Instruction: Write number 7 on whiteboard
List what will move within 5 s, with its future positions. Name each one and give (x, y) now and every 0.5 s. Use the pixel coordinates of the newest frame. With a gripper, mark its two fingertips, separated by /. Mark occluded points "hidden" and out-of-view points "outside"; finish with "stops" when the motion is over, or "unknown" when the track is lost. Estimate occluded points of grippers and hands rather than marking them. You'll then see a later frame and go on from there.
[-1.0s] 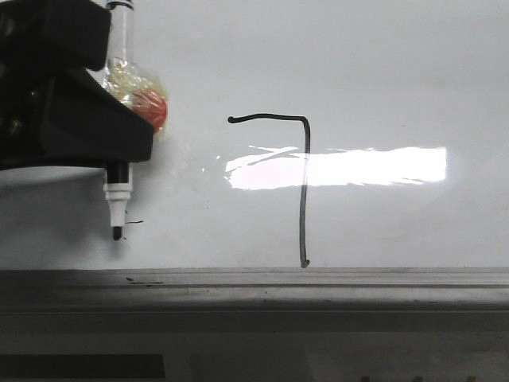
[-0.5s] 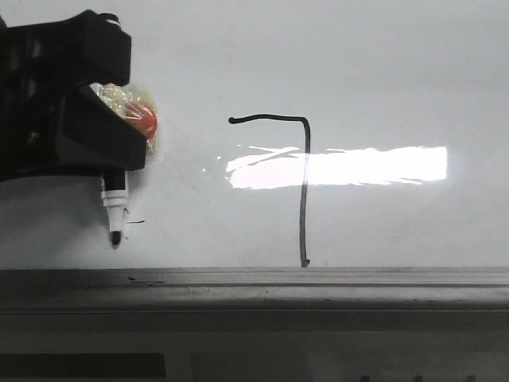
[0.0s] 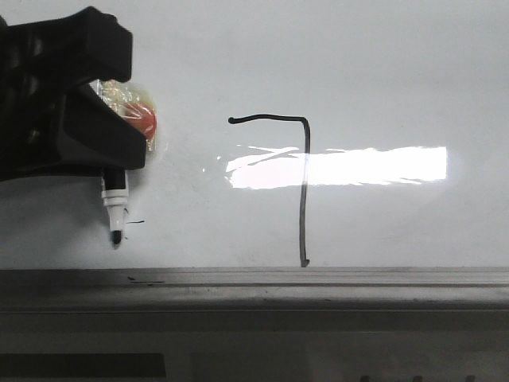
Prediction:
black gripper: (143, 153)/(129, 57) (162, 142)/(134, 46) outside outside outside outside outside outside outside outside outside

